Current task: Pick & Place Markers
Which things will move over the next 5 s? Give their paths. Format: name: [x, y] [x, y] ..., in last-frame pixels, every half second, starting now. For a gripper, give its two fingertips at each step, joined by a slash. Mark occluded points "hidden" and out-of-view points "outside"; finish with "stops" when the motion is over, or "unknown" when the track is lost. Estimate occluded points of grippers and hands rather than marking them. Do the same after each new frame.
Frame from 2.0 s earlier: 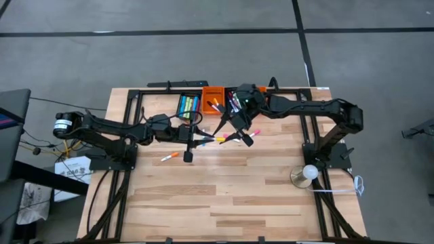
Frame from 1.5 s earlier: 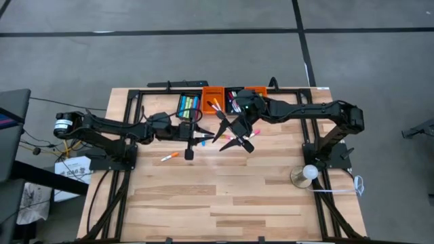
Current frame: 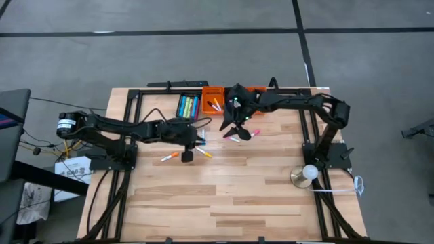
white marker with yellow cap: [204, 152] [204, 152] [204, 152] [206, 141] [208, 127] [210, 109] [212, 95] [212, 103] [213, 108] stops
robot's left gripper: [205, 141]/[205, 143] [205, 150]/[205, 154] [203, 150]/[203, 155] [203, 151]/[203, 153] [207, 132]/[207, 134] [209, 98]/[209, 99] [213, 96]/[213, 97] [214, 99]/[216, 102] [213, 97]/[216, 102] [200, 112]/[202, 118] [197, 121]/[198, 127]
robot's right gripper: [223, 137]/[220, 132] [226, 145]/[223, 140] [227, 146]/[224, 141] [228, 147]/[224, 142] [230, 146]/[226, 141] [230, 151]/[226, 147] [234, 161]/[229, 158] [234, 158]/[230, 155] [233, 156]/[229, 152] [229, 146]/[228, 142] [230, 140]/[230, 135]

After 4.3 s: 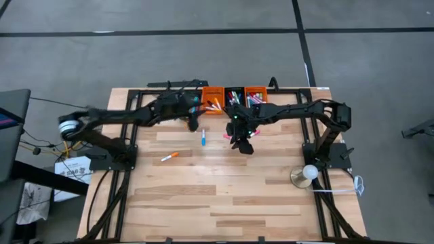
white marker with pink cap: [232, 138] [231, 137] [230, 136] [229, 136] [229, 141] [231, 145] [231, 144] [231, 144] [230, 144] [227, 145] [221, 147]
robot's left gripper: [205, 104]/[207, 110] [197, 120]/[198, 127] [197, 121]/[198, 127] [197, 121]/[198, 127] [197, 121]/[198, 127] [197, 121]/[198, 127] [197, 121]/[198, 127] [197, 121]/[198, 127] [197, 121]/[198, 127] [200, 125]/[200, 131] [204, 126]/[204, 133]
robot's right gripper: [232, 149]/[230, 145] [229, 143]/[229, 138] [231, 137]/[232, 133] [230, 137]/[231, 131] [230, 142]/[230, 134] [230, 144]/[231, 136] [230, 143]/[230, 136] [234, 149]/[233, 142] [234, 147]/[234, 144] [231, 147]/[231, 145] [221, 148]/[220, 147]

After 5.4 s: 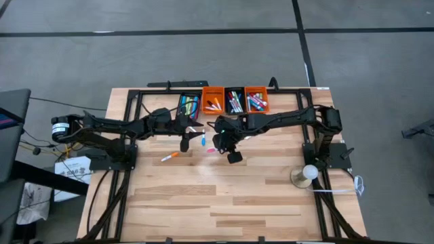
white marker with pink cap: [216, 149] [214, 120] [212, 91] [211, 93] [211, 95] [212, 98] [213, 102] stops
robot's right gripper: [219, 149]/[218, 148] [219, 130]/[219, 129] [213, 94]/[213, 93] [212, 98]/[213, 97] [213, 99]/[214, 97] [214, 100]/[214, 98] [214, 102]/[215, 97] [240, 111]/[240, 105] [253, 121]/[253, 117] [254, 129]/[253, 125] [254, 133]/[253, 129]

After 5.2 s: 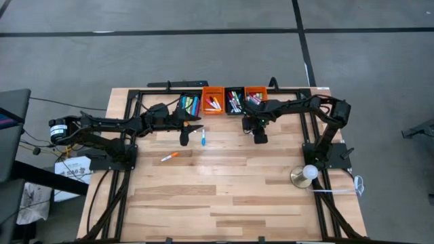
white marker with pink cap: [256, 133] hidden hidden [257, 132] hidden [246, 132] hidden hidden [245, 132] [243, 131] [237, 126]
robot's right gripper: [254, 134]/[254, 129] [253, 129]/[253, 124] [254, 135]/[255, 130] [255, 137]/[255, 133] [255, 136]/[255, 134] [244, 132]/[244, 130] [235, 127]/[235, 126] [249, 133]/[249, 129] [246, 135]/[246, 128] [246, 134]/[246, 133] [234, 129]/[234, 128]

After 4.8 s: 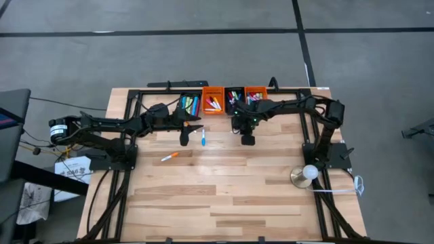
white marker with pink cap: [241, 131] [231, 119] [220, 108] [212, 100] [213, 107] stops
robot's left gripper: [201, 119]/[202, 126] [201, 119]/[202, 126] [201, 119]/[202, 126] [201, 119]/[202, 126] [200, 122]/[201, 129] [195, 142]/[196, 148] [183, 153]/[186, 158] [177, 158]/[180, 162] [178, 158]/[180, 161] [178, 160]/[180, 163] [173, 157]/[176, 160]
robot's right gripper: [241, 133]/[241, 132] [219, 114]/[219, 112] [209, 102]/[210, 100] [211, 102]/[212, 100] [213, 103]/[215, 98] [214, 110]/[215, 105] [228, 138]/[224, 136] [228, 139]/[223, 136] [215, 124]/[214, 120] [223, 120]/[223, 116] [224, 121]/[224, 117]

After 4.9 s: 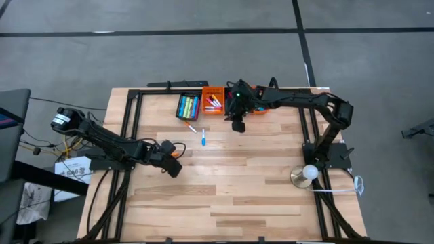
white marker with orange cap: [170, 157] [171, 158] hidden hidden [166, 150] [165, 149] hidden hidden [165, 148] stops
robot's left gripper: [175, 159]/[178, 162] [171, 156]/[174, 159] [171, 158]/[173, 161] [173, 152]/[176, 155] [164, 151]/[167, 154] [167, 152]/[170, 156] [166, 148]/[169, 152] [163, 145]/[166, 149] [163, 143]/[166, 147] [163, 148]/[166, 151] [167, 149]/[169, 151]

